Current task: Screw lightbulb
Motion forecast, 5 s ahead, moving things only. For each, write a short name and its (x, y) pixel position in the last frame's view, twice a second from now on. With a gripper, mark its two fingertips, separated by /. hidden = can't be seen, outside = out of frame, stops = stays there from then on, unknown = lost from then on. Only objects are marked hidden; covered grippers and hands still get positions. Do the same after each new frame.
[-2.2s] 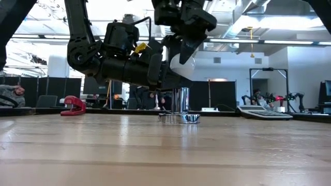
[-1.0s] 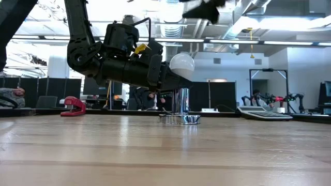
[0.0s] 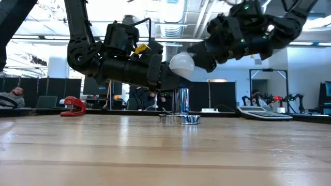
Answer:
chrome lamp base: (180, 107) (180, 107) (180, 107) (180, 107) (180, 107) (180, 107) (180, 107) (180, 107) (186, 107) stops
left gripper: (193, 84)/(187, 87) (193, 84)/(187, 87) (192, 84)/(186, 87) (191, 84)/(186, 87) (191, 84)/(185, 87) (192, 84)/(186, 87) (193, 84)/(187, 87) (193, 84)/(187, 87) (198, 85)/(192, 87) stops
right gripper: (190, 59)/(187, 50) (191, 57)/(188, 51) (185, 57)/(185, 55) (180, 56)/(180, 54) (170, 57)/(172, 60) (181, 70)/(183, 70) (189, 71)/(190, 68) (195, 32)/(198, 40) (188, 35)/(191, 35) (187, 43)/(188, 41) (188, 48)/(187, 47)

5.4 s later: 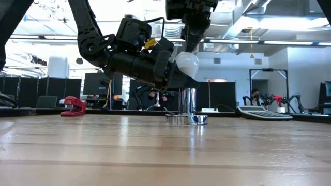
right gripper: (189, 53)/(186, 52) (186, 47)/(184, 46) (183, 41)/(182, 40) (174, 47)/(172, 46) (184, 53)/(182, 52) (182, 46)/(180, 45) (181, 42)/(180, 41) (186, 50)/(181, 49) (189, 54)/(183, 54) stops

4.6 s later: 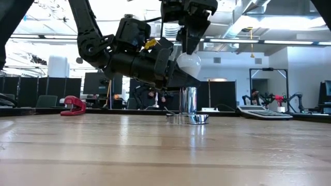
right gripper: (189, 55)/(184, 54) (189, 54)/(183, 54) (185, 55)/(188, 54) (182, 55)/(189, 55) (180, 54)/(182, 52) (198, 48)/(185, 52) (194, 56)/(180, 57) (186, 57)/(185, 56) (177, 59)/(189, 58) (186, 52)/(184, 51) (194, 41)/(182, 46)

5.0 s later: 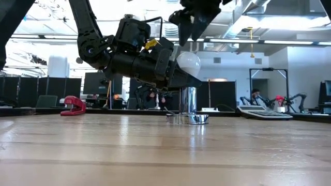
right gripper: (194, 41)/(182, 46) (194, 54)/(181, 57) (192, 62)/(183, 64) (187, 64)/(191, 66) (182, 65)/(195, 69) (179, 65)/(200, 69) (179, 66)/(203, 70) (185, 52)/(200, 59) (189, 48)/(195, 55) (190, 50)/(187, 53) (190, 52)/(185, 54)

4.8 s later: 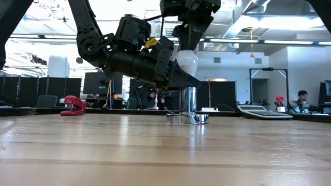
right gripper: (191, 51)/(183, 53) (187, 54)/(187, 56) (182, 57)/(190, 59) (179, 58)/(196, 60) (178, 59)/(199, 60) (177, 58)/(197, 61) (177, 57)/(197, 60) (179, 55)/(197, 59) (184, 51)/(192, 55) (192, 53)/(185, 55) (192, 57)/(183, 59)

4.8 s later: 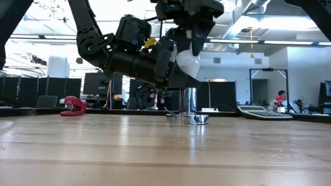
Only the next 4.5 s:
left gripper: (201, 84)/(194, 86) (201, 84)/(194, 86) (201, 84)/(194, 86) (202, 85)/(194, 87) (201, 85)/(194, 87) (200, 84)/(193, 86) (200, 84)/(193, 86) (196, 89)/(189, 91) (191, 95)/(185, 96) (187, 101)/(180, 101)
right gripper: (195, 56)/(180, 58) (187, 59)/(187, 61) (183, 60)/(196, 61) (183, 60)/(197, 61) (183, 60)/(197, 62) (180, 60)/(195, 62) (180, 60)/(198, 62) (180, 63)/(198, 65) (179, 68)/(198, 68) (179, 72)/(198, 72)

